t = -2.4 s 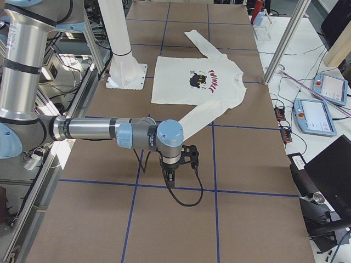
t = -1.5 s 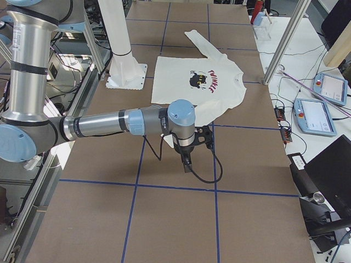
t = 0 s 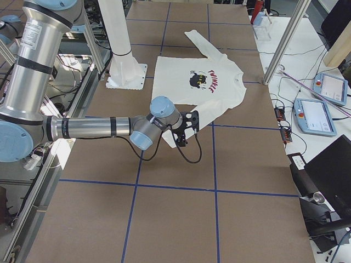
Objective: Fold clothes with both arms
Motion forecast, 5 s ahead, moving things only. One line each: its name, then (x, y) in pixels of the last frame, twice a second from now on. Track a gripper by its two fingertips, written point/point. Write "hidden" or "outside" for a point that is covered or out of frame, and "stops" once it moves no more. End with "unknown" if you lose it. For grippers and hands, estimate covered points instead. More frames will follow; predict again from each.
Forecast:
robot's right gripper: (186, 126)/(187, 143) (180, 129)/(180, 141) (176, 140)/(175, 150) (174, 142)/(174, 151) (174, 142)/(174, 148) (175, 144)/(175, 144) (176, 134)/(176, 134) (187, 111)/(187, 111) (205, 70)/(205, 71) (210, 51)/(210, 51) (211, 48)/(211, 48)

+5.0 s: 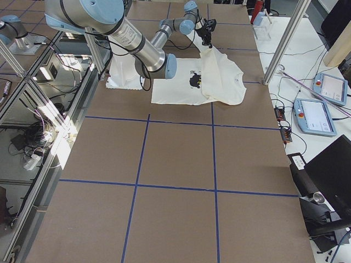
robot's left gripper: outside outside outside (208, 3)/(201, 6) (201, 13)/(194, 17) (191, 23)/(184, 27) (187, 29)/(181, 33) (186, 31)/(182, 34) (187, 31)/(183, 34) (188, 32)/(185, 34) (190, 33)/(190, 33)
robot's right gripper: (211, 48)/(211, 48) (214, 40)/(211, 45) (218, 43)/(214, 51) (221, 63)/(220, 72) (212, 89)/(215, 100) (196, 114)/(200, 128) (192, 118)/(195, 134) stops

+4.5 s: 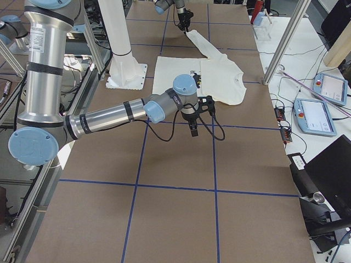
robot's left gripper: (188, 32)/(184, 34) (189, 33)/(189, 33) (203, 30)/(203, 30) (216, 30)/(216, 31) (220, 40)/(219, 40) (215, 67)/(215, 67) (210, 80)/(210, 80) (207, 83)/(207, 84) (205, 73)/(203, 79) (204, 51)/(198, 57) (208, 39)/(201, 45)
robot's right gripper: (192, 119)/(195, 134) (192, 118)/(195, 134) (192, 118)/(195, 133) (192, 119)/(195, 135) (192, 119)/(195, 135) (192, 119)/(195, 135) (192, 120)/(195, 135) (193, 119)/(196, 135) (197, 113)/(200, 129) (206, 95)/(211, 109) (210, 80)/(215, 92)

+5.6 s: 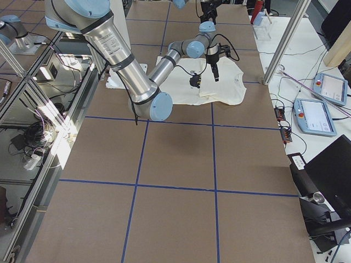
robot's left gripper: (214, 25)/(207, 31) (215, 23)/(208, 29) (215, 25)/(208, 30) (215, 25)/(208, 30) (215, 25)/(208, 30) (214, 25)/(208, 30) (214, 26)/(208, 31) (206, 34)/(201, 38) (191, 39)/(188, 43) (172, 47)/(171, 51) (163, 55)/(163, 57)
robot's right gripper: (215, 73)/(217, 81) (216, 73)/(218, 79) (211, 83)/(215, 87) (207, 89)/(212, 93) (207, 93)/(212, 96) (212, 102)/(219, 104) (211, 99)/(219, 103) (199, 83)/(203, 91) (180, 81)/(178, 92) (166, 86)/(161, 97) (165, 87)/(160, 98)

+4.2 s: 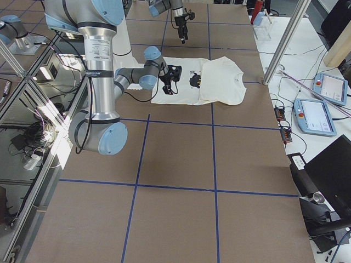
robot's left gripper: (184, 41)/(181, 45) (167, 51)/(167, 54) (162, 55)/(162, 58) (161, 56)/(161, 59) stops
robot's right gripper: (173, 82)/(169, 94) (166, 87)/(160, 97) (166, 87)/(160, 98) (166, 87)/(160, 98) (165, 87)/(160, 98) (165, 87)/(159, 98) (165, 87)/(159, 98) (162, 87)/(157, 98) (158, 92)/(153, 98) (155, 96)/(151, 103) (154, 102)/(150, 107)

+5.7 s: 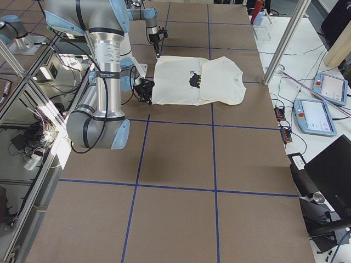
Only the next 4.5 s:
cream long-sleeve printed shirt: (199, 81) (192, 78) (185, 75) (181, 73) (188, 76) (190, 77) (191, 78) stops
robot's left gripper: (159, 58)/(159, 58) (157, 56)/(157, 56) (149, 36)/(149, 36) (154, 28)/(154, 28) (178, 27)/(178, 27) (192, 36)/(191, 36) (200, 47)/(200, 47) (203, 52)/(203, 52) (204, 53)/(204, 54) (204, 48)/(203, 53)
robot's right gripper: (151, 104)/(151, 104) (152, 100)/(152, 100) (141, 79)/(141, 79) (146, 72)/(146, 72) (168, 70)/(168, 70) (188, 74)/(188, 74) (202, 86)/(202, 86) (205, 95)/(205, 95) (205, 97)/(205, 97) (207, 91)/(204, 97)

